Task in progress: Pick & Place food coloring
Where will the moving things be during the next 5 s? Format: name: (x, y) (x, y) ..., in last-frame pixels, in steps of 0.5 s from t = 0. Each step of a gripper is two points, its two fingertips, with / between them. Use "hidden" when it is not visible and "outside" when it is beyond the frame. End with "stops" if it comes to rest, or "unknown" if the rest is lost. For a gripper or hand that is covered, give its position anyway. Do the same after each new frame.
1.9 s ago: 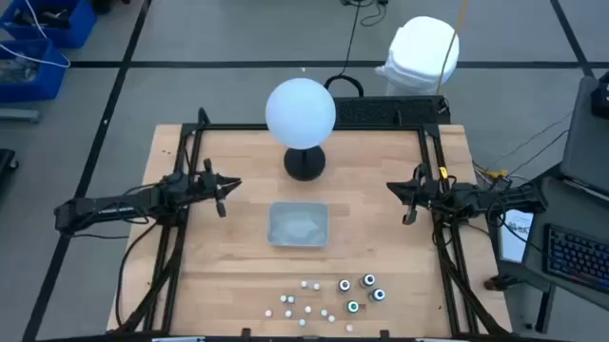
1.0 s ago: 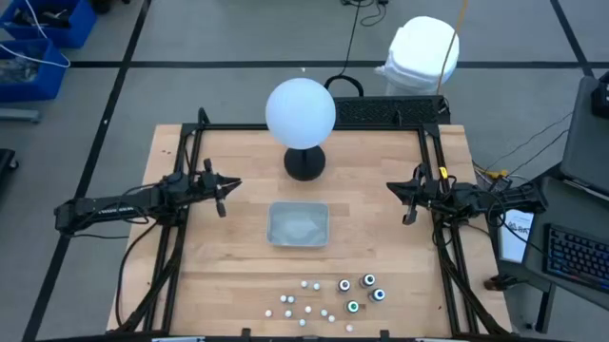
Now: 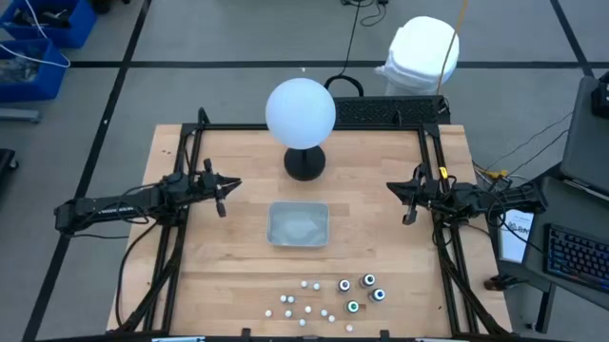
robot's right gripper: (385, 186)/(385, 186) (385, 186)/(385, 186) (385, 186)/(385, 186) (385, 186)/(385, 186) (385, 186)/(385, 186) (385, 186)/(385, 186) (385, 185)/(385, 185) (385, 182)/(386, 182) (383, 217)/(384, 214) (392, 255)/(393, 248) (388, 289)/(388, 282)

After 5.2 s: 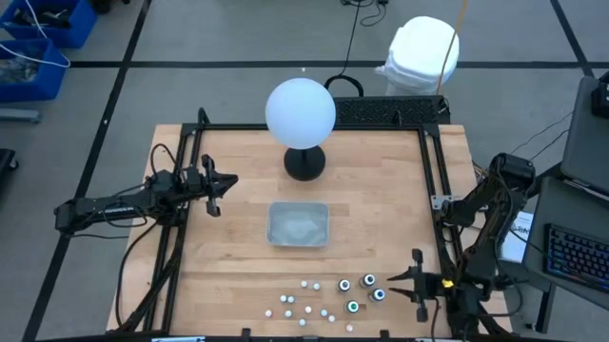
blue food coloring bottle: (377, 294) (377, 294) (377, 294) (377, 294) (377, 294) (377, 294) (377, 296) (381, 286) (389, 265) (347, 232) (299, 219)
robot's right gripper: (390, 289)/(389, 282) (395, 290)/(394, 283) (392, 288)/(391, 281) (386, 301)/(384, 285) (379, 306)/(377, 287) (374, 302)/(374, 284) (375, 299)/(374, 289) (388, 314)/(386, 305) (394, 283)/(389, 273) (343, 235)/(340, 224) (295, 223)/(294, 213)

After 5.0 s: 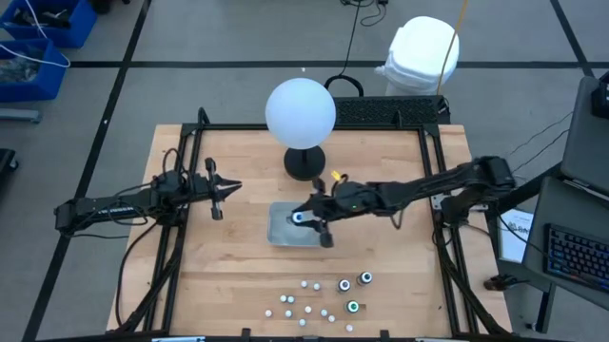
blue food coloring bottle: (296, 219) (282, 217) (283, 216) (284, 215) (285, 215) (285, 216) (286, 218) (285, 219) stops
robot's left gripper: (243, 183)/(243, 185) (244, 187)/(244, 189) (246, 203)/(246, 206) (254, 214)/(253, 217) (262, 217)/(261, 220) (273, 220)/(273, 222) stops
robot's right gripper: (292, 222)/(291, 213) (277, 217)/(278, 208) (279, 215)/(280, 206) (280, 216)/(280, 207) (280, 217)/(280, 209) (281, 218)/(282, 209) (281, 218)/(282, 210) (280, 217)/(281, 207) (281, 222)/(283, 209) stops

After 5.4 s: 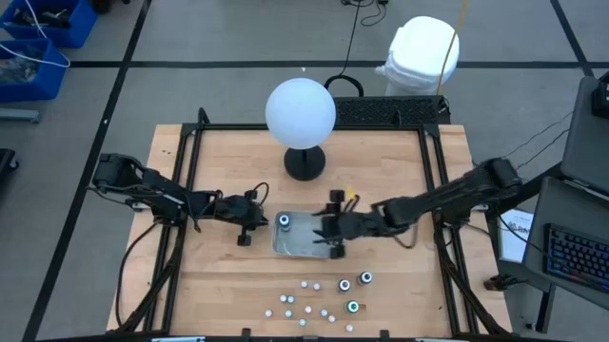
dark food coloring bottle: (364, 278) (364, 278) (364, 278) (364, 278) (364, 278) (364, 278) (364, 278) (364, 278) (365, 277) (364, 261) (358, 250)
robot's left gripper: (268, 221)/(268, 223) (262, 204)/(263, 206) (259, 208)/(259, 210) (259, 207)/(260, 210) (260, 206)/(260, 208) (260, 206)/(260, 209) (260, 207)/(260, 209) (260, 207)/(260, 209) (257, 213)/(257, 216) (265, 228)/(264, 230) (273, 235)/(273, 237)
robot's right gripper: (314, 229)/(314, 216) (358, 250)/(358, 248) (369, 259)/(369, 259) (374, 272)/(371, 257) (374, 279)/(371, 259) (370, 282)/(366, 263) (366, 286)/(363, 269) (365, 284)/(363, 274) (367, 281)/(365, 274) (366, 264)/(365, 256) (360, 252)/(359, 244)

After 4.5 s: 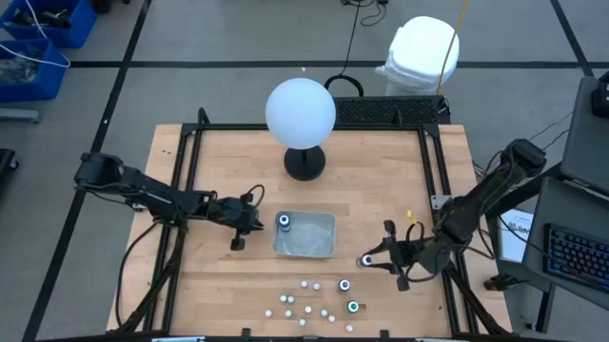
dark food coloring bottle: (364, 261) (358, 250) (353, 240) (350, 238) (325, 237) (299, 236) (289, 236) stops
robot's left gripper: (265, 228)/(264, 230) (273, 235)/(273, 237) (275, 237)/(274, 239) (277, 236)/(277, 239) (279, 235)/(278, 237) (276, 229)/(276, 231) stops
robot's right gripper: (366, 264)/(365, 256) (360, 252)/(359, 244) (355, 243)/(355, 234) (352, 242)/(352, 233) (329, 241)/(329, 233) (291, 238)/(292, 230) (285, 238)/(286, 230) (286, 239)/(287, 232) (288, 239)/(289, 232) (284, 239)/(285, 232) (284, 243)/(286, 233)

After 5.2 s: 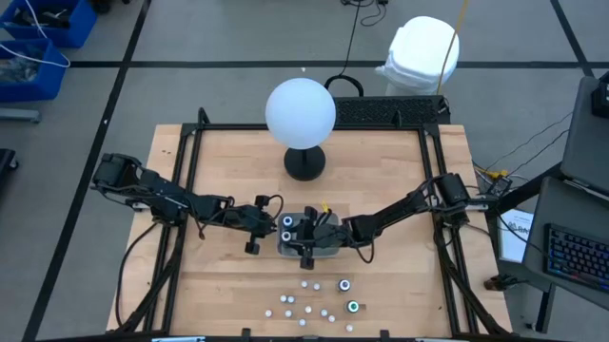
blue food coloring bottle: (287, 223) (287, 223) (287, 223) (287, 223) (294, 224) (296, 225) (299, 225) (300, 225) hidden hidden (300, 225)
dark food coloring bottle: (286, 238) (287, 239) (287, 239) (287, 239) (296, 239) (299, 239) stops
robot's left gripper: (279, 227)/(278, 230) (277, 227)/(276, 230) (269, 231)/(269, 233) (272, 233)/(271, 235) (284, 227)/(284, 229) (290, 229)/(290, 232) (300, 238)/(300, 242) (307, 224)/(308, 241) stops
robot's right gripper: (285, 244)/(286, 232) (288, 238)/(289, 226) (336, 219)/(337, 215) (364, 208)/(364, 207) (385, 207)/(385, 207) (382, 208)/(382, 208) stops

